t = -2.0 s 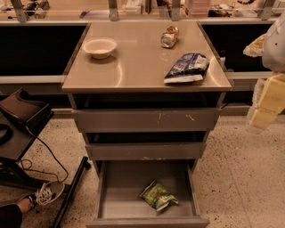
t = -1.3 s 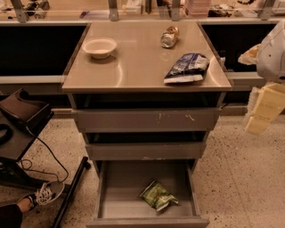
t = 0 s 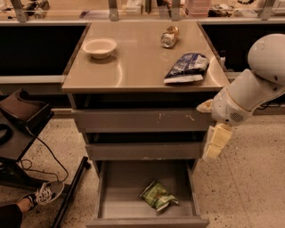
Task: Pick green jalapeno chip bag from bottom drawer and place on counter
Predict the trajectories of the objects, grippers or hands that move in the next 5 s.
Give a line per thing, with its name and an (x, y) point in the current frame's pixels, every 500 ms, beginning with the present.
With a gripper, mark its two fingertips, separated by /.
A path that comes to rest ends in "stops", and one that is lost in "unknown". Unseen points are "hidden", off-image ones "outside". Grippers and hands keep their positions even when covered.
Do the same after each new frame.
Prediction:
robot gripper with cream fingers: (207, 160)/(197, 109) (190, 171)/(185, 125) (173, 181)/(173, 141) (161, 188)/(167, 152) (159, 195)/(165, 162) (159, 195)/(165, 169) (162, 192)/(169, 173) (160, 192)/(170, 174) (155, 194)/(165, 175) (149, 195)/(160, 177) (147, 198)/(159, 180)

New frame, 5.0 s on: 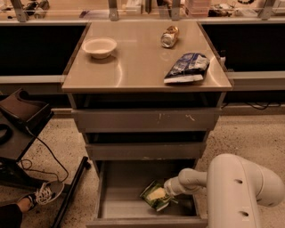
green jalapeno chip bag: (158, 196) (158, 196) (158, 196) (158, 196) (156, 196) (162, 191) (174, 179) (193, 169) (205, 165) (202, 164) (196, 158)
robot gripper with cream fingers: (147, 198)/(159, 180) (148, 199)/(159, 182) (149, 200)/(160, 183) (152, 198)/(159, 187) (156, 196)/(158, 193) (163, 191)/(164, 188) (175, 178)/(176, 175) (194, 169)/(196, 166) (205, 164)/(206, 162) (202, 163)/(203, 161) (198, 158)/(199, 155)

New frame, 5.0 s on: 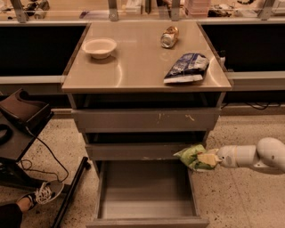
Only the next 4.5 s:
green jalapeno chip bag: (196, 158) (178, 142) (170, 106) (170, 97) (167, 86) (164, 59) (159, 49) (162, 52) (162, 50) (162, 56)
robot gripper with cream fingers: (198, 158)/(199, 155) (180, 141)/(181, 137) (170, 103)/(172, 99) (170, 95)/(172, 91) (167, 83)/(170, 79) (164, 54)/(166, 51) (158, 44)/(160, 41) (162, 46)/(164, 43) (163, 45)/(165, 42) (158, 47)/(163, 37)

